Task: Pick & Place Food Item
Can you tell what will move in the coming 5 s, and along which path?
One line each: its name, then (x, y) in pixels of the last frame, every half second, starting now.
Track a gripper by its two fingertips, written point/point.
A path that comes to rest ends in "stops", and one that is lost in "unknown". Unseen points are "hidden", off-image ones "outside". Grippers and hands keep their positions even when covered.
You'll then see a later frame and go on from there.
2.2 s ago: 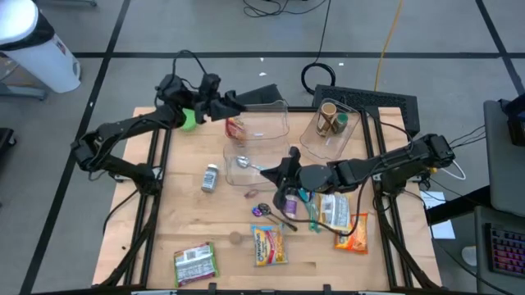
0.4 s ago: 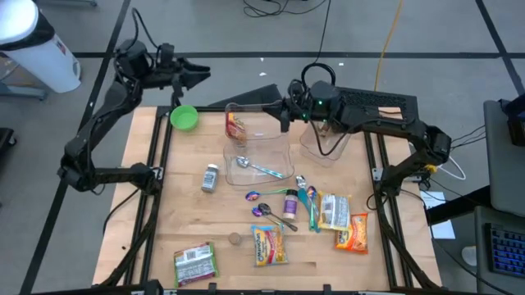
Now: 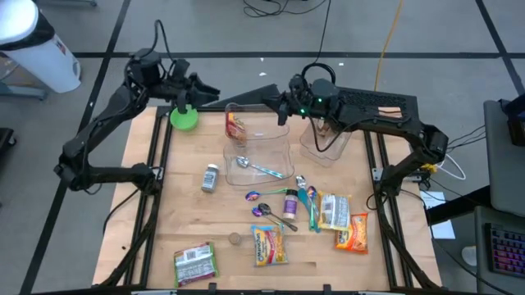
robot's left gripper: (219, 93)/(217, 98) (199, 104)/(197, 111) (193, 114)/(192, 121) (193, 120)/(192, 127) (194, 117)/(194, 123) (205, 123)/(204, 130) (214, 137)/(212, 145) (216, 143)/(214, 152) stops
robot's right gripper: (261, 100)/(261, 100) (259, 116)/(259, 116) (250, 134)/(250, 134) (246, 138)/(246, 136) (248, 190)/(246, 179) (264, 207)/(263, 196) (267, 205)/(267, 196) (268, 196)/(269, 187) (268, 196)/(269, 187) (269, 197)/(270, 189) (270, 201)/(271, 194)

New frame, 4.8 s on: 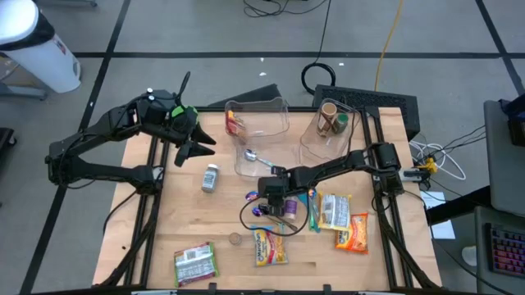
iridescent spoon: (267, 193) (264, 196) (264, 196) (265, 195) (257, 192) (253, 181) (263, 164) (267, 164) (267, 167) stops
silver spoon with patterned handle: (265, 162) (264, 166) (265, 175) (265, 175) (263, 177) stops
robot's right gripper: (270, 199)/(270, 191) (271, 201)/(271, 195) (272, 200)/(272, 199) (271, 200)/(271, 200) (262, 198)/(262, 198) (259, 182)/(259, 182) (275, 158)/(275, 157) (272, 167)/(272, 166) (270, 169)/(270, 169) stops

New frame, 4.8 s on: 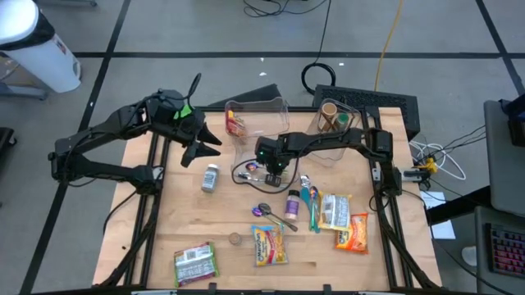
robot's left gripper: (222, 144)/(220, 154) (222, 145)/(220, 154) (191, 147)/(192, 156) (175, 150)/(180, 155) (196, 164)/(200, 170) (201, 187)/(203, 194) (222, 242)/(224, 249) (215, 246)/(214, 259) (217, 241)/(215, 253) (253, 224)/(254, 234) (255, 228)/(257, 237)
robot's right gripper: (271, 171)/(271, 169) (269, 168)/(271, 162) (254, 152)/(257, 145) (248, 155)/(252, 148) (257, 169)/(260, 162) (289, 180)/(290, 172) (297, 203)/(297, 194) (299, 208)/(298, 200) (303, 213)/(301, 205) stops

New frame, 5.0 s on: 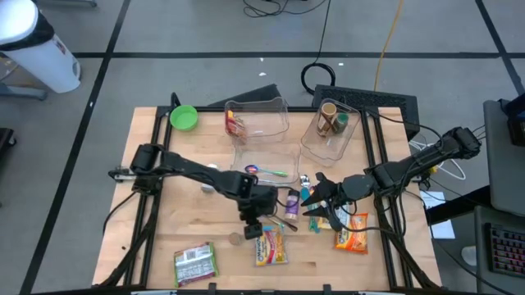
blue and yellow snack bag: (269, 245) (269, 245) (269, 245) (267, 247) (265, 244) (263, 232) (262, 225) (265, 217) (263, 231) (266, 257) (273, 264)
robot's left gripper: (255, 228)/(257, 237) (257, 229)/(259, 237) (255, 227)/(256, 234) (251, 234)/(252, 239) (251, 235)/(251, 235) (256, 225)/(256, 225) (265, 221)/(265, 221) (264, 212)/(264, 212) (254, 234)/(254, 234) (260, 254)/(260, 254) (268, 260)/(268, 260)
robot's right gripper: (303, 214)/(301, 206) (303, 214)/(301, 206) (303, 214)/(301, 206) (303, 214)/(301, 206) (303, 214)/(301, 206) (301, 209)/(299, 202) (294, 195)/(292, 185) (290, 198)/(287, 186) (275, 200)/(268, 190) (275, 211)/(264, 205) (280, 222)/(268, 217)

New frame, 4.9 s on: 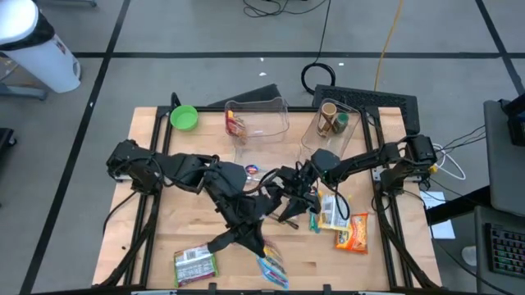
blue and yellow snack bag: (272, 264) (279, 264) (266, 255) (241, 242) (232, 216) (233, 200) (236, 199) (242, 200) (246, 200) stops
robot's left gripper: (266, 258)/(266, 258) (272, 258)/(272, 258) (261, 255)/(261, 255) (231, 241)/(231, 241) (223, 212)/(223, 212) (223, 191)/(223, 191) (224, 204)/(224, 204) (228, 196)/(228, 196) (229, 197)/(229, 197) (230, 193)/(230, 193) (231, 193)/(231, 193)
robot's right gripper: (278, 221)/(267, 215) (287, 229)/(272, 225) (285, 229)/(272, 225) (276, 226)/(267, 222) (268, 213)/(263, 204) (263, 202)/(260, 192) (265, 202)/(262, 192) (263, 205)/(260, 195) (257, 194)/(255, 185) (258, 200)/(256, 190) (256, 203)/(254, 195)

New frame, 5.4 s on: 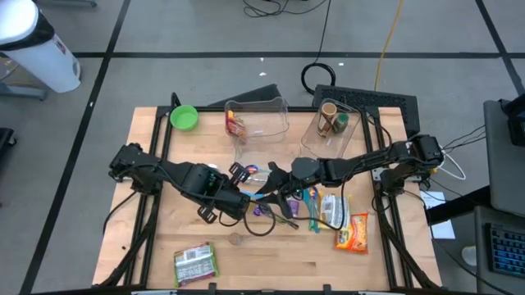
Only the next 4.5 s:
blue and yellow snack bag: (251, 202) (252, 203) (258, 204) (262, 210) (265, 211) (269, 210) (273, 206) stops
robot's left gripper: (231, 193)/(231, 193) (233, 194)/(232, 195) (232, 199)/(231, 208) (253, 197)/(251, 209) (259, 191)/(256, 204) (263, 190)/(260, 203) (268, 189)/(266, 202) (273, 184)/(271, 196) (275, 185)/(273, 194) (273, 188)/(271, 197)
robot's right gripper: (255, 201)/(254, 197) (255, 201)/(255, 201) (258, 198)/(258, 198) (261, 204)/(261, 204) (265, 207)/(265, 207) (271, 206)/(271, 206) (274, 194)/(274, 194) (275, 197)/(275, 197) (278, 200)/(278, 200) (279, 203)/(279, 203)

